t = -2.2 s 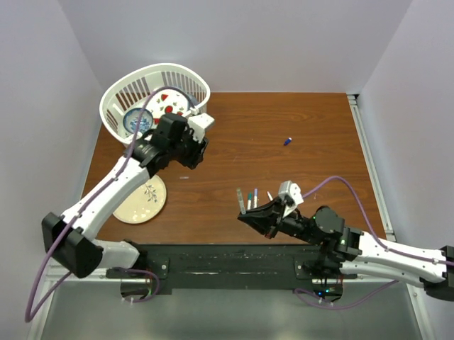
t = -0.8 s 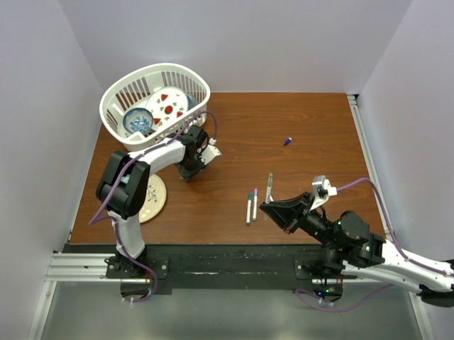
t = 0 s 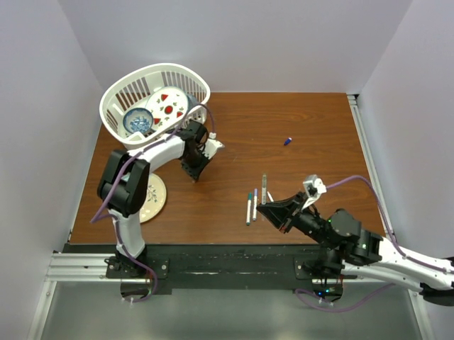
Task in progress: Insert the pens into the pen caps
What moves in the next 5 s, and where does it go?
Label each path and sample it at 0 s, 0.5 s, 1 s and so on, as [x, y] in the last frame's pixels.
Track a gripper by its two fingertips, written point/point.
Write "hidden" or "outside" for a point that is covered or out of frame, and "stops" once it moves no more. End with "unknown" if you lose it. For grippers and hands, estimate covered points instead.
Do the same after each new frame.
thin grey-green pen: [264, 197] [239, 207] [227, 205] [225, 197] stops
clear pen cap: [194, 181] [216, 163] [221, 160] [220, 162] [220, 164] stops
robot's left gripper: [196, 179]/[196, 179] [221, 159]/[221, 159] [221, 158]/[221, 158] [219, 161]/[219, 161] [220, 163]/[220, 163] stops
robot's right gripper: [257, 206]/[258, 205] [235, 222]/[236, 221] [223, 216]/[224, 215] [224, 201]/[224, 200] [222, 202]/[222, 202] stops

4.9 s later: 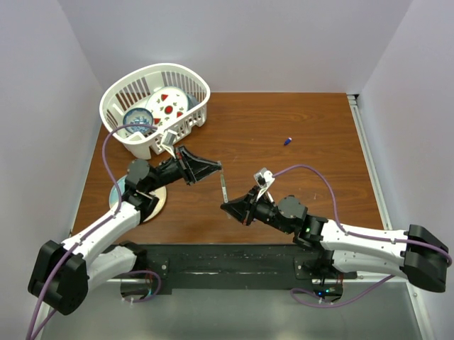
thin grey-green pen: [225, 195] [224, 193] [223, 191] [223, 190] [224, 191] [225, 191] [229, 183] [240, 198] [237, 206] stops
clear pen cap: [220, 166] [219, 167] [217, 168] [215, 170] [215, 172] [217, 174] [227, 163] [240, 179] [236, 190] hidden [235, 190]
robot's left gripper: [220, 165]/[220, 165] [220, 166]/[220, 166] [216, 169]/[216, 169] [215, 174]/[215, 174] [215, 176]/[215, 176] [218, 177]/[218, 177] [212, 137]/[227, 143] [188, 145]/[209, 147] [182, 159]/[203, 162] [189, 171]/[207, 175] [195, 181]/[211, 186]
robot's right gripper: [222, 205]/[222, 205] [222, 205]/[223, 204] [218, 198]/[219, 197] [221, 198]/[222, 197] [220, 198]/[221, 197] [224, 198]/[224, 198] [226, 194]/[226, 193] [237, 209]/[239, 209] [236, 211]/[241, 211] [233, 205]/[239, 206] [264, 190]/[271, 189]

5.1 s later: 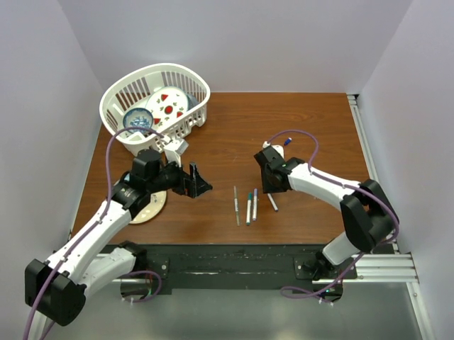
short white marker: [272, 201] [274, 200] [259, 181] [243, 179] [241, 180] [233, 175] [220, 174] [207, 174] stops
robot's left gripper: [195, 180]/[211, 186] [195, 182]/[211, 189] [211, 184]/[221, 189] [235, 182]/[241, 188] [247, 184]/[247, 184] [240, 181]/[240, 181] [216, 178]/[216, 178] [207, 175]/[207, 175] stops
robot's right gripper: [268, 190]/[276, 189] [273, 192]/[273, 192] [259, 171]/[259, 171] [243, 168]/[244, 168] [242, 170]/[242, 170] [254, 150]/[264, 151] [279, 132]/[291, 137] [285, 124]/[293, 130] [286, 132]/[293, 138] [288, 137]/[294, 141] [290, 140]/[291, 140]

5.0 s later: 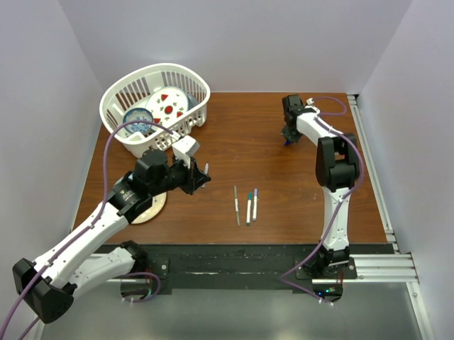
short white marker: [205, 174] [220, 188] [230, 192] [231, 190] [231, 190] [230, 190] [230, 190] [230, 191] [229, 193] [228, 196] [226, 198]
blue pen cap: [287, 142] [256, 152] [235, 163] [232, 167] [233, 169] [233, 169] [233, 165] [233, 170] [232, 177] [232, 181] [230, 183]
robot's left gripper: [209, 177]/[209, 177] [225, 191]/[225, 191] [236, 196]/[236, 196] [236, 195]/[236, 195] [236, 194]/[236, 194] [235, 193]/[235, 194] [235, 194]/[235, 194] [235, 194]/[235, 194] [234, 196]/[234, 196] [233, 197]/[233, 197] [232, 199]/[232, 199]
robot's right gripper: [290, 140]/[290, 140] [257, 147]/[257, 147] [235, 158]/[236, 157] [232, 162]/[232, 162] [233, 165]/[233, 164] [233, 165]/[233, 165] [233, 161]/[233, 161] [232, 167]/[233, 167] [231, 173]/[231, 173] [231, 179]/[232, 179] [229, 183]/[229, 183]

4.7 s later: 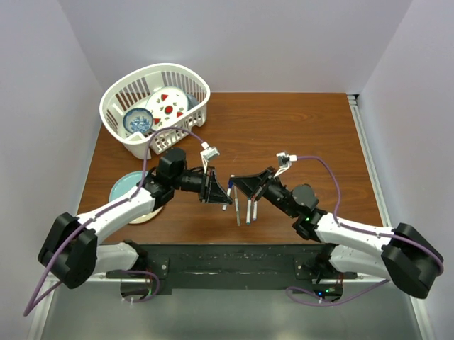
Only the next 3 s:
short white marker: [227, 197] [225, 199] [243, 200] [263, 208] [267, 211] stops
blue pen cap: [231, 182] [228, 184] [244, 186] hidden [267, 198] stops
robot's left gripper: [232, 199]/[232, 199] [231, 199]/[231, 200] [215, 183]/[226, 193] [195, 179]/[213, 187] [187, 173]/[206, 183] stops
robot's right gripper: [229, 182]/[229, 182] [230, 182]/[231, 182] [244, 170]/[245, 170] [263, 191]/[264, 191] [258, 191]/[277, 192] [268, 174]/[291, 175] [277, 177]/[298, 177]

